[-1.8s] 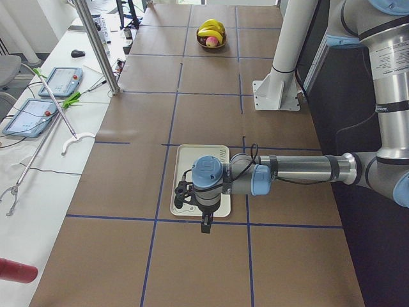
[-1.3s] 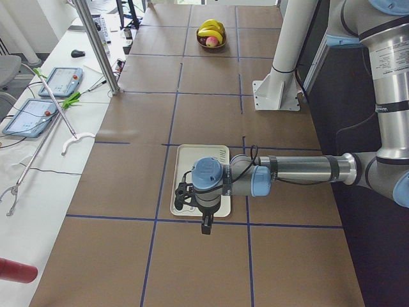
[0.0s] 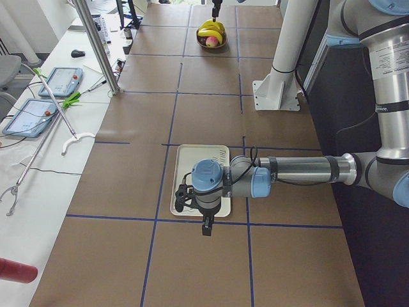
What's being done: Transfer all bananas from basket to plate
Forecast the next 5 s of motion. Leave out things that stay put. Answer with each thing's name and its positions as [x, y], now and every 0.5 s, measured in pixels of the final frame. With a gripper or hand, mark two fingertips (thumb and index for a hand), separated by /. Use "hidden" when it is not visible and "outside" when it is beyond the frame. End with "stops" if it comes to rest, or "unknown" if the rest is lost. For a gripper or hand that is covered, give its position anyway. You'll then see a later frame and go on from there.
yellow banana: [210, 25] [210, 25] [210, 25] [209, 25] [205, 23] [201, 22] [200, 25] [202, 38] [204, 49] [206, 59] [207, 63]
robot's left gripper: [209, 230]/[212, 207] [209, 231]/[213, 208] [210, 232]/[213, 209] [210, 232]/[213, 209] [208, 229]/[212, 206] [184, 212]/[191, 191] [172, 193]/[179, 172] [176, 161]/[181, 143] [183, 133]/[181, 115] [191, 96]/[183, 80] [200, 79]/[191, 65]
robot's right gripper: [214, 22]/[217, 17] [213, 25]/[215, 21] [212, 27]/[214, 23] [212, 26]/[213, 24] [209, 19]/[210, 17] [205, 18]/[204, 16] [204, 26]/[203, 24] [205, 40]/[204, 40] [206, 53]/[205, 53] [211, 61]/[210, 62] [213, 68]/[213, 69]

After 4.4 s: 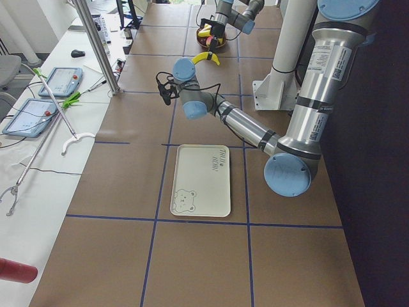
yellow banana: [205, 58] [207, 62] [208, 66] [209, 69] [210, 70] [210, 70] [207, 97] [204, 126] [201, 155] [195, 183] [194, 196]
robot's left gripper: [188, 107]/[181, 90] [199, 80]/[189, 66] [202, 79]/[192, 65] [206, 80]/[197, 67] [205, 79]/[199, 69] [204, 77]/[201, 73] [202, 83]/[199, 79] [195, 114]/[192, 109] [194, 158]/[191, 153] [189, 189]/[186, 184] [187, 201]/[183, 193]
robot's right gripper: [209, 59]/[208, 60] [213, 67]/[212, 67] [216, 70]/[215, 71] [218, 72]/[217, 73] [218, 73]/[216, 73] [220, 70]/[217, 72] [220, 67]/[216, 69] [215, 62]/[214, 59] [212, 58]/[210, 51] [211, 54]/[208, 47] [211, 53]/[208, 47]

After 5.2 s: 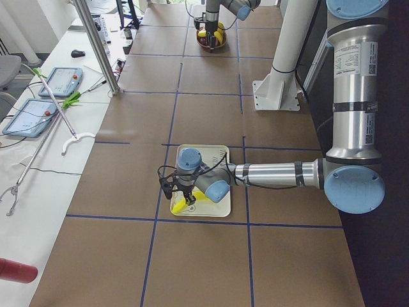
robot's left gripper: [188, 201]/[182, 189] [188, 184]/[181, 166] [187, 177]/[181, 160] [187, 177]/[181, 159] [188, 177]/[182, 159] [188, 177]/[182, 159] [188, 178]/[182, 160] [188, 178]/[182, 160] [188, 178]/[182, 160] [188, 178]/[182, 160] [187, 170]/[183, 152]
robot's right gripper: [212, 53]/[209, 46] [215, 46]/[211, 40] [218, 34]/[215, 27] [217, 29]/[215, 21] [212, 33]/[213, 28] [214, 36]/[215, 30] [216, 36]/[217, 31] [217, 38]/[218, 33] [217, 38]/[218, 34] [217, 34]/[217, 31] [215, 28]/[216, 26]

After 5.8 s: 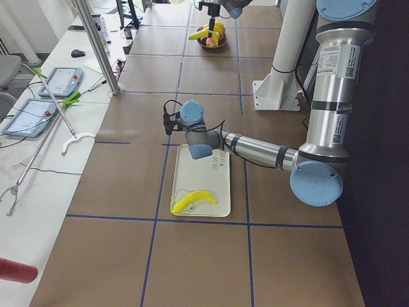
yellow banana: [204, 36] [207, 51] [209, 58] [211, 65] [213, 72] [213, 72] [212, 75] [212, 79] [202, 108] [192, 139] [191, 165]
robot's left gripper: [188, 137]/[185, 119] [191, 110]/[187, 93] [196, 89]/[193, 72] [203, 81]/[200, 65] [207, 79]/[204, 64] [207, 75]/[205, 69] [207, 75]/[206, 69] [204, 82]/[203, 76] [190, 112]/[188, 106] [183, 144]/[179, 139] [185, 176]/[181, 170]
robot's right gripper: [210, 38]/[209, 39] [213, 52]/[212, 53] [214, 67]/[214, 69] [217, 74]/[216, 75] [219, 75]/[218, 77] [219, 74]/[218, 77] [221, 71]/[218, 76] [220, 68]/[218, 72] [211, 64]/[211, 64] [210, 60]/[210, 56] [212, 58]/[212, 53]

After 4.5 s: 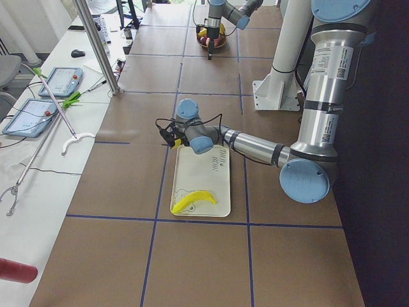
yellow banana: [192, 139] [191, 165] [191, 184] [191, 188] stops
hand on the left: outside outside outside outside [49, 4]/[49, 7] [40, 6]/[40, 9] [22, 10]/[22, 14] [16, 12]/[16, 17] [13, 16]/[14, 20] [16, 25]/[17, 29] outside
hand on the right: outside outside outside outside [93, 4]/[95, 7] [82, 5]/[85, 9] [60, 8]/[64, 12] [54, 13]/[58, 17] [52, 19]/[56, 23] [55, 25]/[59, 29] [48, 28]/[53, 32]
robot's left gripper: [183, 144]/[179, 139] [185, 175]/[181, 170] [184, 191]/[180, 185] [186, 192]/[178, 181] [188, 167]/[180, 151] [197, 151]/[190, 135] [198, 148]/[192, 132] stops
robot's right gripper: [210, 60]/[210, 56] [212, 58]/[212, 53] [213, 58]/[212, 54] [213, 58]/[212, 54] [214, 49]/[213, 44] [220, 32]/[216, 26] [222, 19]/[217, 14] [222, 19]/[217, 14] [220, 23]/[217, 19] [219, 25]/[217, 21] [220, 26]/[218, 23]

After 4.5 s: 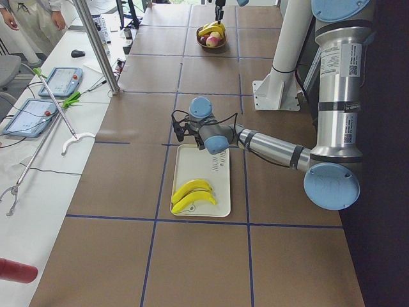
yellow banana: [212, 30] [212, 30] [212, 30] [212, 30] [212, 31] [210, 27] [204, 20] [200, 18] [200, 34] [199, 50] [202, 59]
hand on the right: [55, 25]/[59, 29] [48, 28]/[53, 32] [42, 31]/[47, 36] [35, 37]/[41, 41] [29, 43]/[34, 46] [22, 52]/[27, 55] [14, 65]/[20, 68] [8, 75]/[14, 77] outside outside outside
robot's left gripper: [199, 147]/[193, 130] [199, 147]/[193, 130] [199, 147]/[193, 131] [199, 147]/[193, 131] [199, 147]/[193, 130] [200, 147]/[194, 131] [200, 146]/[194, 130] [200, 144]/[194, 128] [198, 125]/[195, 108] [201, 98]/[198, 82] [203, 84]/[195, 69]
robot's right gripper: [219, 25]/[217, 21] [220, 26]/[218, 23] [220, 28]/[218, 25] [220, 28]/[218, 26] [219, 29]/[218, 27] [217, 26]/[216, 24] [214, 18]/[213, 16] [207, 18]/[206, 16] [203, 35]/[202, 34] [207, 52]/[206, 52] [208, 64]/[207, 64]

